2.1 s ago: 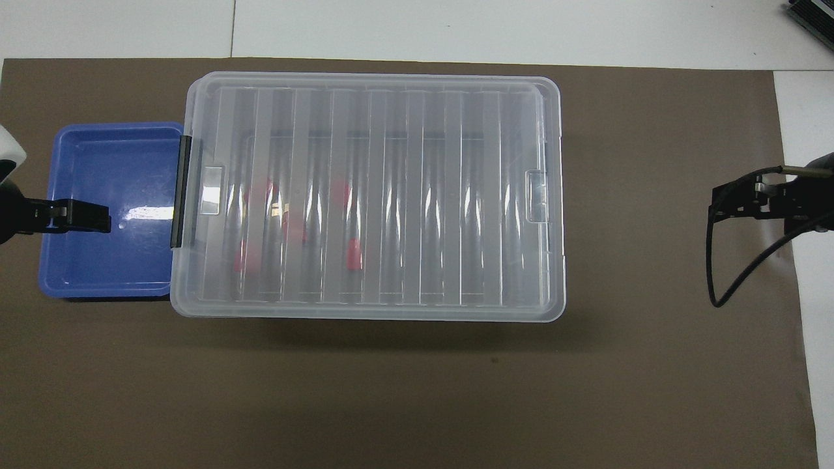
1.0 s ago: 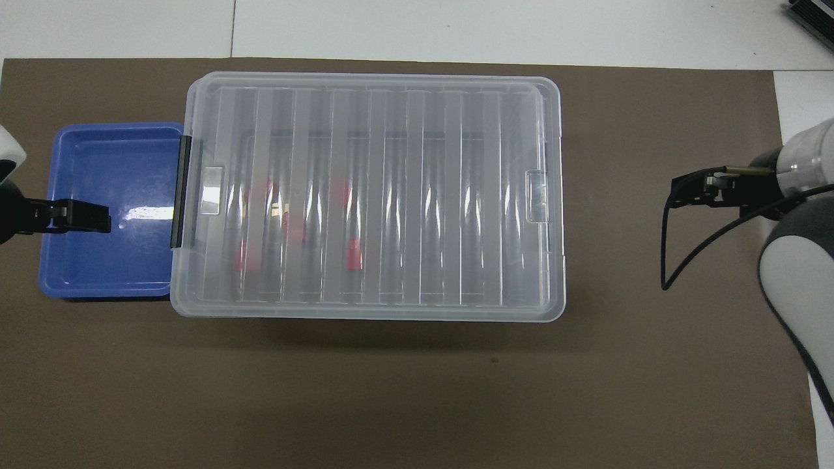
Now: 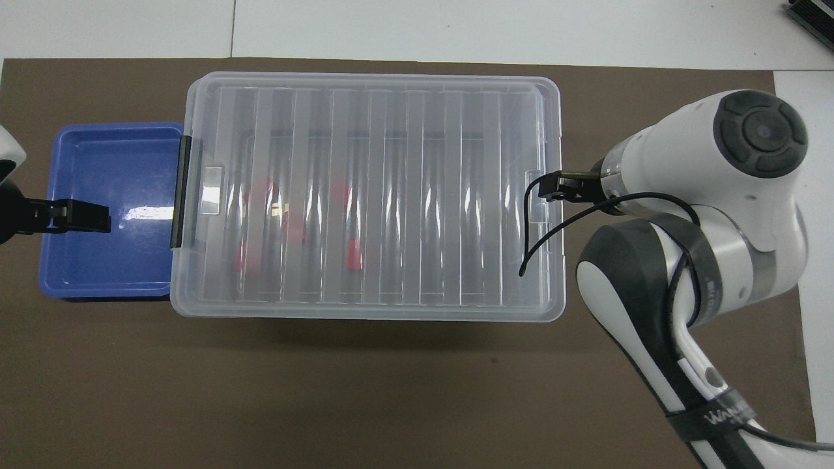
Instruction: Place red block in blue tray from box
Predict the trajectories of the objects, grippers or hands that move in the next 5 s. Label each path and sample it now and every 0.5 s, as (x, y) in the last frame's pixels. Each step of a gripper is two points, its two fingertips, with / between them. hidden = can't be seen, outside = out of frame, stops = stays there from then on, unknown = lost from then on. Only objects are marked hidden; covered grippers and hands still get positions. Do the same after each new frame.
clear plastic box lid: (371, 195) (382, 195) (403, 195) (458, 196) (504, 196) (521, 197) stops
robot's left gripper: (100, 222)/(27, 225) (100, 222)/(27, 225) (100, 222)/(27, 225) (100, 222)/(27, 225) (100, 222)/(27, 225) (100, 222)/(27, 225) (100, 222)/(27, 225) (111, 237)/(38, 238) (211, 189)/(146, 208) (284, 178)/(234, 192) (309, 212)/(264, 223)
robot's right gripper: (595, 210)/(539, 204) (605, 216)/(551, 213) (654, 207)/(600, 210) (697, 201)/(645, 210) (732, 199)/(681, 212) (744, 197)/(693, 213) (741, 193)/(688, 206) (747, 197)/(684, 195) (792, 200)/(721, 193) (804, 207)/(731, 199) (804, 207)/(731, 200)

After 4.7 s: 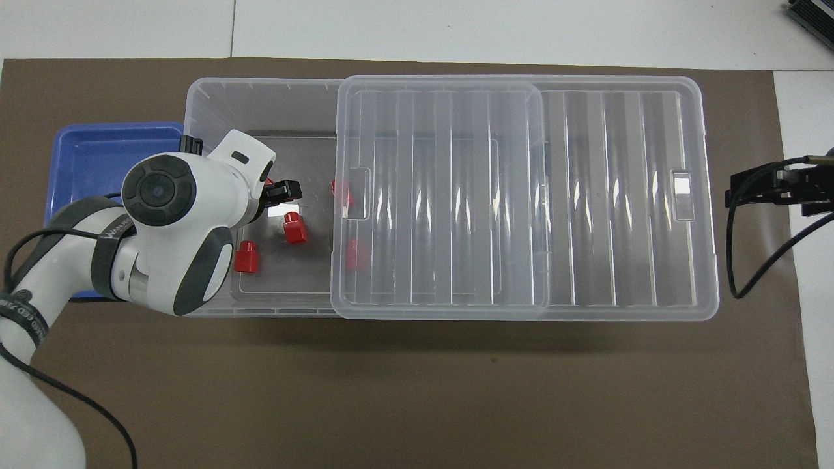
clear plastic box lid: (523, 197) (523, 197) (523, 197) (523, 197) (523, 197) (523, 197) (523, 197) (523, 197) (515, 197) (499, 197) (484, 197)
red block: (294, 228) (294, 228) (270, 226) (231, 225) (44, 185) (96, 186) (120, 195) (116, 203) stops
robot's left gripper: (285, 192)/(237, 205) (319, 221)/(275, 230) (304, 226)/(281, 230) (240, 217)/(217, 221) (64, 181)/(37, 180) (118, 176)/(99, 176) (120, 198)/(102, 199) (126, 204)/(109, 204) (117, 195)/(68, 193) (35, 211)/outside (177, 200)/(104, 198)
robot's right gripper: (803, 207)/(731, 200) (804, 207)/(731, 200) (803, 208)/(730, 201) (802, 209)/(730, 201) (791, 204)/(746, 198) (765, 194)/(765, 193) (747, 188)/(747, 188) (729, 194)/(728, 194) (726, 195)/(725, 195) (712, 194)/(712, 193) (675, 193)/(675, 193)

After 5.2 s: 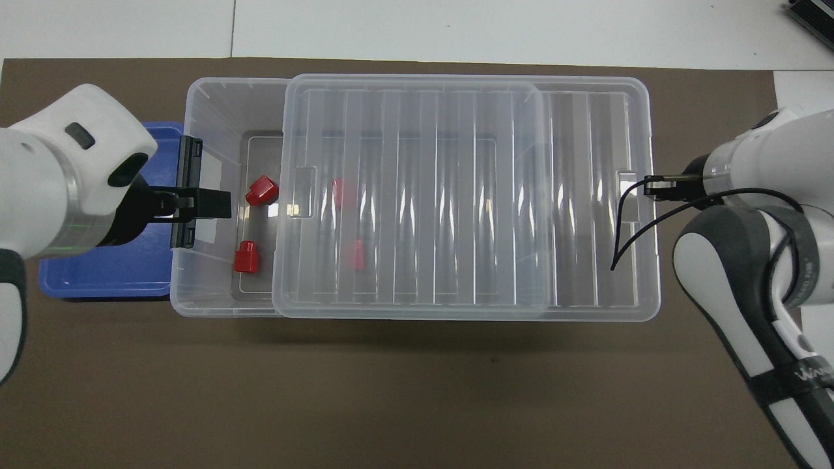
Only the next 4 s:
clear plastic box lid: (467, 197) (414, 195) (369, 194) (364, 194) stops
robot's left gripper: (219, 205)/(146, 208) (230, 184)/(165, 187) (236, 162)/(171, 164) (210, 179)/(141, 182) (128, 180)/(56, 177) (122, 183)/(51, 177) (121, 185)/(50, 179) (114, 187)/(40, 181) (114, 187)/(40, 182)
robot's right gripper: (657, 194)/(656, 194) (595, 205)/(595, 205) (559, 216)/(558, 216) (556, 217)/(556, 217) (618, 206)/(590, 206) (711, 211)/(650, 199) (783, 210)/(712, 194) (790, 225)/(718, 211) (780, 226)/(708, 215)

